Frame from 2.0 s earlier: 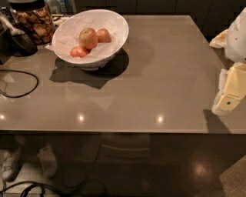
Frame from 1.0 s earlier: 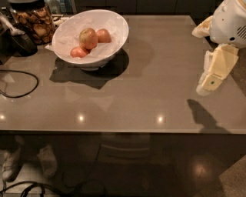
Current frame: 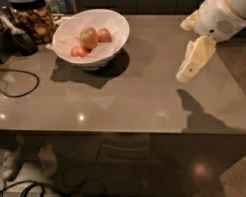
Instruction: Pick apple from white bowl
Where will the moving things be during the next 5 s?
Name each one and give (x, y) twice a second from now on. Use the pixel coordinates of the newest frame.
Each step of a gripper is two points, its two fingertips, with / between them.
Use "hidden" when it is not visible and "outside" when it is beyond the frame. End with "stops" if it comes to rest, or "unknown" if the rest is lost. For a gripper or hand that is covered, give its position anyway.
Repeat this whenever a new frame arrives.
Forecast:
robot gripper: (180, 78)/(182, 25) (173, 71)/(176, 21) (170, 69)/(175, 20) (152, 53)/(162, 10) (142, 47)/(153, 7) (132, 42)/(144, 5) (115, 32)/(129, 1) (111, 33)/(124, 2) (103, 34)/(116, 4) (96, 35)/(109, 5) (93, 36)/(105, 6)

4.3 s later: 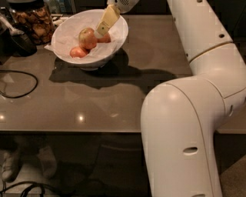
robot gripper: (97, 35)/(110, 5) (94, 35)/(106, 5) (90, 36)/(103, 6) (88, 38)/(100, 9) (87, 43)/(98, 17) (86, 44)/(97, 19) (85, 43)/(95, 22) (84, 46)/(93, 24) (83, 48)/(91, 27) (83, 48)/(90, 29) (83, 47)/(89, 30)

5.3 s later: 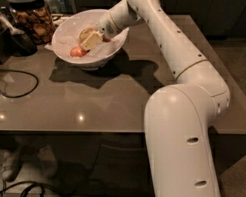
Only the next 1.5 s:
red-green apple: (88, 38) (84, 29) (80, 20) (77, 14)
robot gripper: (83, 47)/(89, 31) (79, 39)/(85, 22) (75, 30)/(81, 13) (72, 25)/(79, 8)

